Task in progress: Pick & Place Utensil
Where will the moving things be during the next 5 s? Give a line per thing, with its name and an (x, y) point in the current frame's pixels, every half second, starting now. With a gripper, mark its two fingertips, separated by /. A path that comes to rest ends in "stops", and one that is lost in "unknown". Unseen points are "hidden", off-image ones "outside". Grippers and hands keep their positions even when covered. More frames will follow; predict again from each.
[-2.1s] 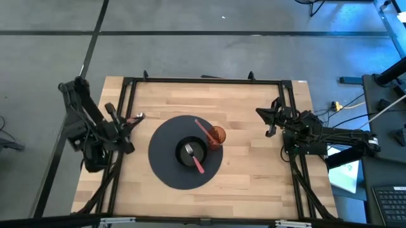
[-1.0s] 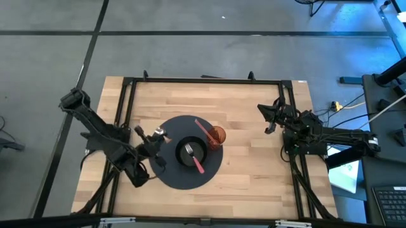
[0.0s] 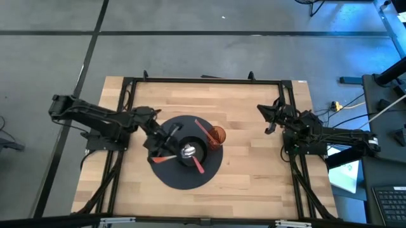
orange-handled spoon: (174, 156) (167, 151) (171, 155) (176, 159) (180, 163) (165, 153) (166, 153) (180, 159) (188, 158) (188, 158) (193, 159)
robot's left gripper: (181, 158)/(181, 158) (174, 153)/(174, 154) (179, 161)/(179, 161) (187, 159)/(187, 159) (183, 167)/(183, 167) (167, 157)/(167, 157) (168, 157)/(168, 157) (186, 162)/(186, 162) (191, 162)/(191, 162) stops

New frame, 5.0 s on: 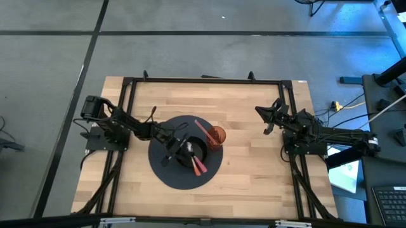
robot's left gripper: (192, 159)/(190, 162) (188, 161)/(185, 164) (164, 117)/(164, 117) (153, 109)/(153, 110) (154, 110)/(154, 110) (158, 118)/(158, 118) stops
robot's right gripper: (255, 108)/(255, 107) (255, 108)/(256, 107) (255, 108)/(255, 107) (257, 113)/(257, 113) (258, 119)/(258, 119) (258, 116)/(258, 116) stops

